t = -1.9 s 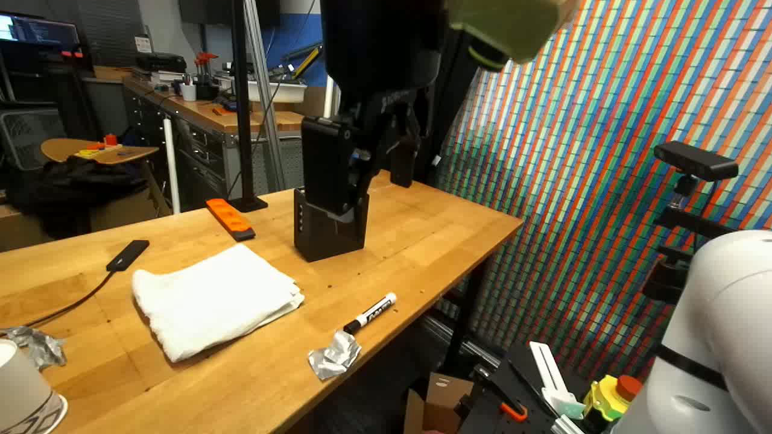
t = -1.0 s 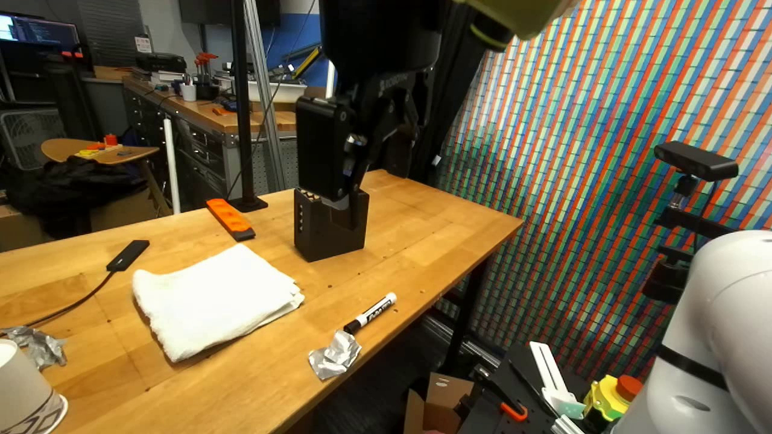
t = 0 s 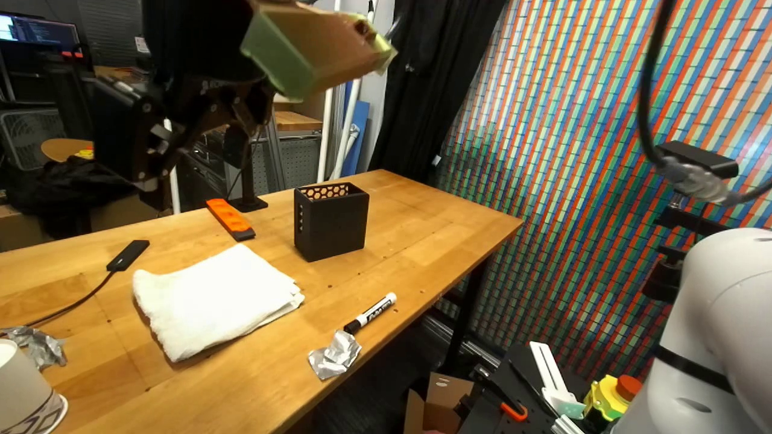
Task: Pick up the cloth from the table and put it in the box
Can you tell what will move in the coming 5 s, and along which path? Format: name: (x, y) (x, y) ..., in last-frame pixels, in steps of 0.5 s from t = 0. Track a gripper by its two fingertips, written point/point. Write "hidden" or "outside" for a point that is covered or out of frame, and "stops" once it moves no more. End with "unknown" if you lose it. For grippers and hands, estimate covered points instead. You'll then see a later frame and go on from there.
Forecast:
white cloth: (215, 300) (215, 300) (215, 300) (214, 304) (208, 319) (209, 310) (238, 247) (272, 206) (312, 189) (324, 189) (318, 194)
gripper: (230, 162)/(159, 201) (228, 195)/(181, 231) (223, 243)/(178, 276) (222, 286)/(181, 323) (213, 324)/(178, 351) (193, 331)/(183, 338) (206, 261)/(206, 261) (267, 180)/(267, 180) (305, 176)/(305, 176) (323, 183)/(323, 183) (313, 184)/(309, 186)

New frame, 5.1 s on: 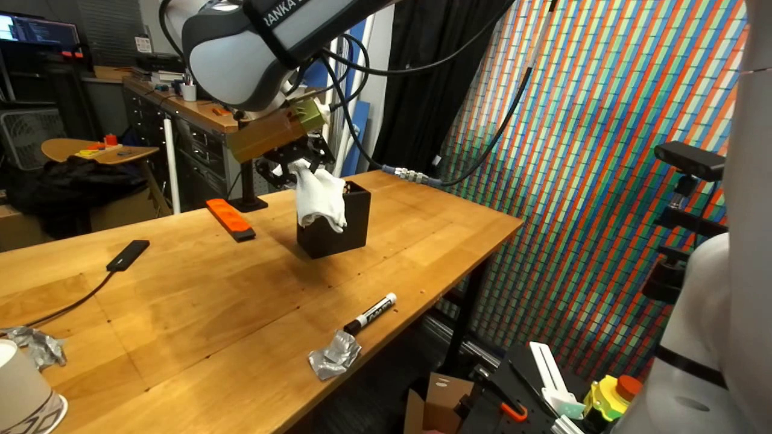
white cloth: (317, 195) (320, 197) (320, 197) (327, 196) (335, 195) (343, 194) (348, 192) (350, 189) (349, 186) (338, 184) (324, 182)
gripper: (314, 185)/(308, 187) (320, 182)/(308, 188) (320, 183)/(308, 188) (344, 174)/(338, 176) (372, 177)/(366, 180) (349, 184)/(343, 187) (350, 191)/(344, 195) (350, 201)/(344, 204) (346, 210)/(340, 213) (344, 208)/(330, 213) (342, 196)/(312, 206)

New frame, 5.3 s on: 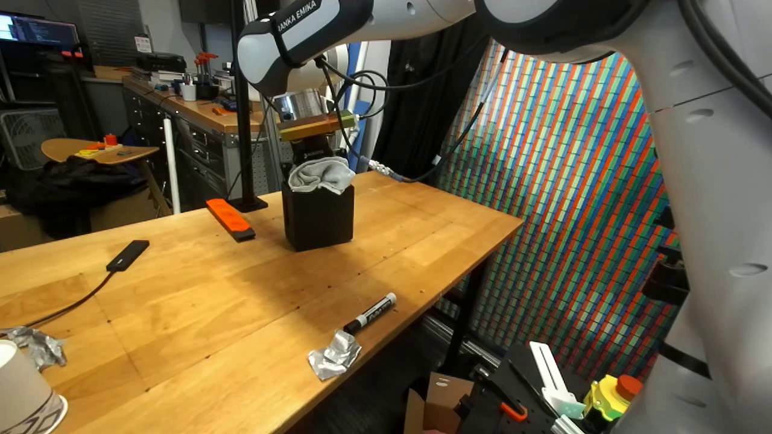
gripper: (341, 196)/(311, 205) (334, 200)/(320, 204) (332, 198)/(324, 201) (335, 183)/(317, 188) (330, 180)/(323, 183) (328, 180)/(324, 182) (331, 190)/(326, 191) (333, 190)/(327, 192) (350, 177)/(323, 184) (349, 169)/(331, 173) (341, 166)/(340, 166)

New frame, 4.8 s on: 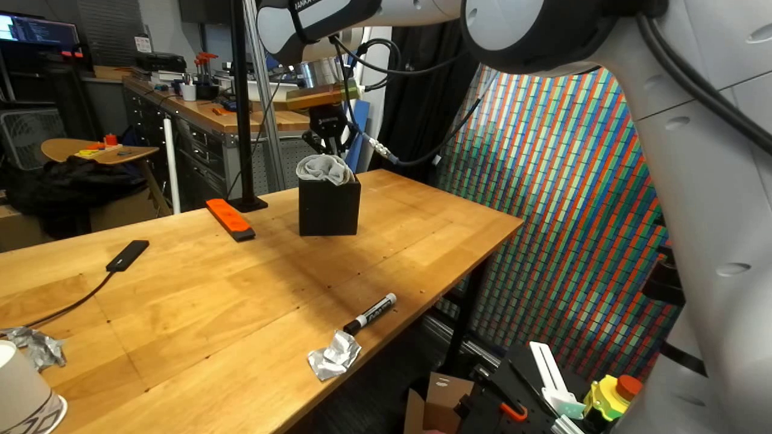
white cloth: (324, 174) (324, 174) (324, 175) (329, 187) (328, 196) (326, 193) (325, 191) (324, 190) (324, 190) (324, 190) hidden
gripper: (344, 167)/(338, 168) (342, 165)/(340, 165) (342, 178)/(340, 178) (342, 208)/(339, 209) (340, 219)/(338, 220) (337, 200)/(332, 201) (334, 176)/(329, 176) (330, 167)/(328, 167) (327, 151)/(325, 151) (325, 167)/(323, 167) (323, 201)/(321, 201)

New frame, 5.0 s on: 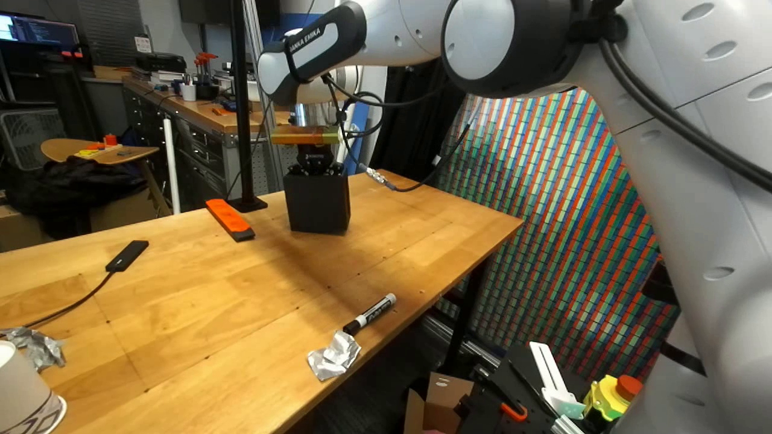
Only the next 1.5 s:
gripper: (323, 201)/(321, 201) (328, 210)/(327, 210) (328, 200)/(327, 200) (329, 164)/(327, 164)

